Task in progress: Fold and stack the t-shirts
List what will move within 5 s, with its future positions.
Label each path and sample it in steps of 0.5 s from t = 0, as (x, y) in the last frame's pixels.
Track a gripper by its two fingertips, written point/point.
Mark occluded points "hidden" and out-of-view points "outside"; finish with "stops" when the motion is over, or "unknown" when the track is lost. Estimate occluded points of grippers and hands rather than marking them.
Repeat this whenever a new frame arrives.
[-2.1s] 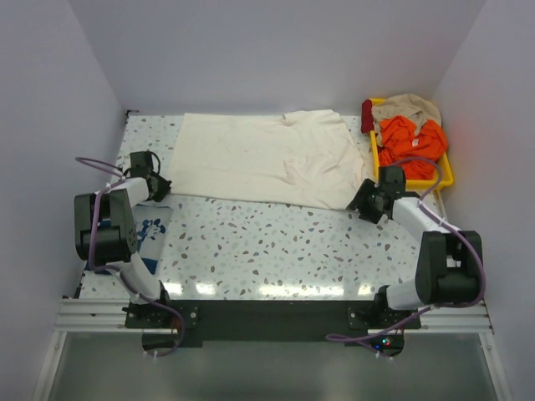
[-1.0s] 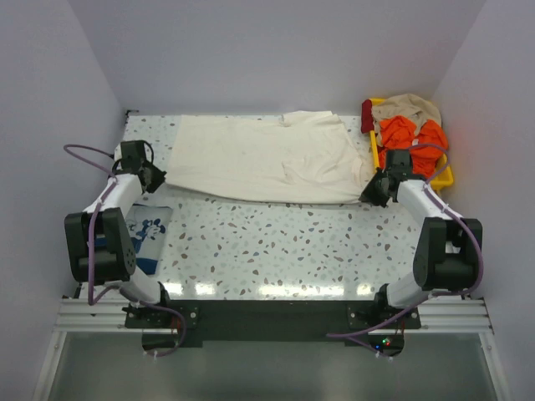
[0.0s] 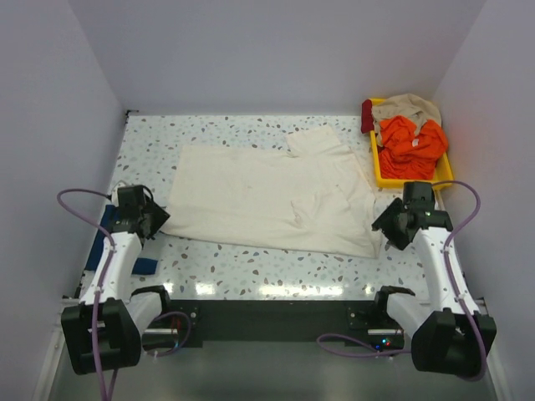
cream t-shirt: (274, 197) (274, 197) (274, 197) (274, 197) (274, 197) (274, 197) (274, 197) (274, 196) (276, 190) (277, 183) (277, 183)
robot's left gripper: (157, 226)/(166, 216) (161, 177)/(171, 166) (173, 153)/(185, 145) (181, 151)/(190, 146) (182, 147)/(189, 144) (181, 145)/(187, 143) (186, 143)/(186, 143) (186, 142)/(186, 142) (188, 142)/(188, 142) (188, 132)/(188, 132) (191, 118)/(191, 118)
robot's right gripper: (375, 229)/(387, 240) (359, 184)/(374, 196) (339, 138)/(351, 144) (337, 142)/(349, 146) (338, 144)/(350, 147) (338, 145)/(350, 148) (341, 144)/(353, 147) (339, 147)/(350, 149) (345, 149)/(345, 149) (349, 130)/(349, 130) (352, 128)/(352, 128)

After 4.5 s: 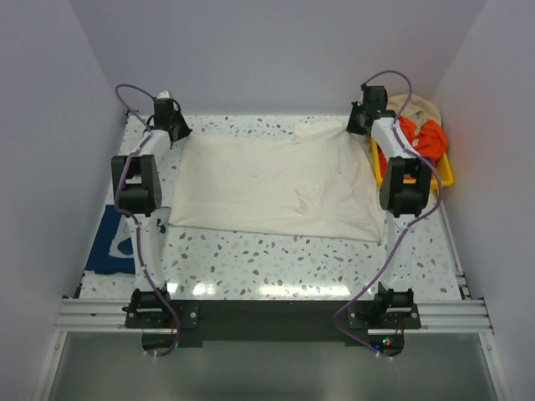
cream t-shirt: (278, 183) (277, 183) (277, 185) (276, 190) (276, 194) stops
robot's left gripper: (188, 130)/(188, 130) (191, 118)/(191, 118) (185, 135)/(185, 135) (180, 141)/(180, 141) (178, 150)/(178, 150) (179, 156)/(179, 156) (168, 165)/(178, 156) (180, 157)/(190, 149) (186, 160)/(195, 153) stops
robot's right gripper: (349, 128)/(350, 128) (352, 130)/(352, 130) (356, 150)/(356, 150) (359, 169)/(359, 169) (361, 179)/(361, 179) (361, 192)/(361, 192) (356, 191)/(367, 196) (350, 172)/(361, 177) (348, 172)/(356, 175) (348, 172)/(349, 172) (346, 174)/(346, 174)

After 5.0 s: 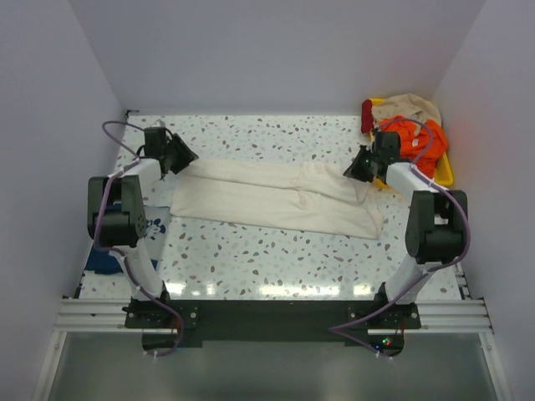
robot's left gripper: (189, 163)/(197, 156) (190, 160)/(198, 153) (191, 159)/(198, 152) (192, 160)/(199, 154) (192, 161)/(199, 154) (192, 168)/(199, 162) (193, 174)/(199, 168) (191, 177)/(198, 171) (191, 180)/(198, 174) (191, 179)/(197, 173) (190, 171)/(198, 163)
robot's right gripper: (346, 173)/(346, 173) (341, 201)/(341, 201) (341, 227)/(342, 227) (336, 207)/(345, 212) (331, 177)/(339, 181) (332, 171)/(341, 176) (326, 166)/(335, 170) (313, 174)/(326, 177) (313, 183)/(319, 184) (316, 188)/(316, 188) (305, 207)/(305, 207)

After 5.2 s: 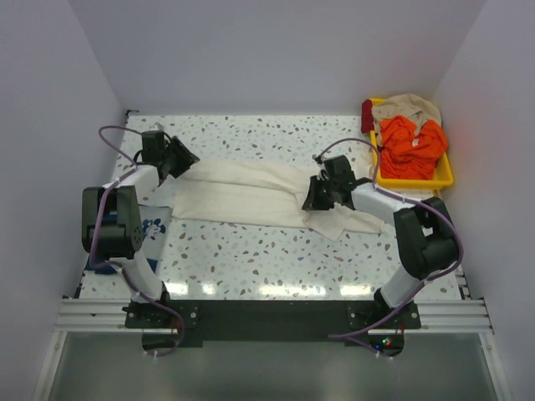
robot's left gripper: (190, 167)/(198, 159) (194, 164)/(202, 157) (195, 166)/(203, 160) (193, 174)/(201, 167) (192, 172)/(200, 165) (192, 172)/(201, 164) (195, 171)/(205, 164) (195, 171)/(205, 164) (193, 169)/(204, 162) (193, 170)/(203, 163) (201, 177)/(209, 172)
robot's right gripper: (304, 207)/(304, 208) (309, 210)/(310, 210) (297, 197)/(306, 198) (259, 177)/(266, 177) (252, 186)/(259, 186) (251, 189)/(258, 188) (241, 185)/(248, 184) (231, 185)/(238, 184) (222, 188)/(229, 186) (219, 190)/(226, 188) (250, 180)/(262, 180)

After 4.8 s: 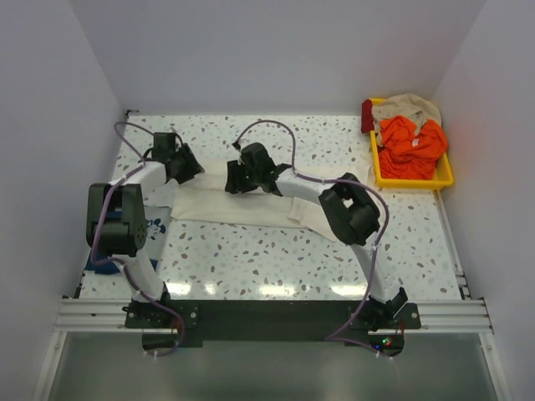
cream t-shirt: (281, 196) (281, 196) (278, 196) (272, 206) (272, 210) (273, 210) (276, 208) (285, 195) stops
robot's left gripper: (195, 176)/(204, 170) (233, 187)/(238, 185) (239, 205)/(242, 205) (262, 235)/(264, 235) (299, 223)/(306, 223) (272, 234)/(276, 234) (282, 248)/(285, 248) (306, 224)/(312, 223) (288, 215)/(294, 215) (255, 242)/(266, 243) (235, 257)/(247, 256)
robot's right gripper: (226, 188)/(235, 186) (306, 182)/(321, 187) (312, 193)/(327, 198) (299, 169)/(314, 170) (274, 159)/(294, 154) (279, 158)/(301, 159) (280, 161)/(293, 162) (274, 146)/(296, 145) (293, 149)/(316, 152) (315, 252)/(326, 254) (314, 275)/(324, 279)

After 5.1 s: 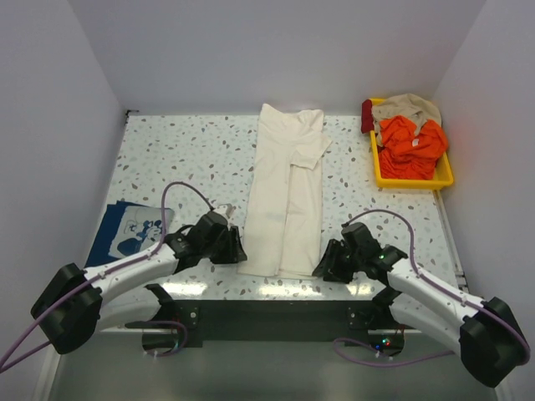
cream t-shirt: (286, 193) (286, 193) (287, 194) (290, 205) (290, 203) (289, 185) (289, 175) stops
robot's left gripper: (235, 258)/(246, 257) (238, 265)/(244, 264) (246, 271)/(246, 271) (249, 287)/(249, 287) (267, 268)/(267, 268) (273, 213)/(273, 213) (266, 188)/(266, 188) (266, 177)/(266, 177) (259, 179)/(261, 178) (247, 169)/(254, 166) (264, 179)/(264, 179)
robot's right gripper: (313, 274)/(323, 279) (312, 275)/(320, 279) (316, 279)/(316, 279) (329, 288)/(329, 288) (320, 271)/(320, 271) (304, 213)/(304, 213) (307, 188)/(307, 188) (315, 181)/(315, 181) (316, 180)/(319, 181) (313, 174)/(320, 177) (309, 179)/(315, 181)

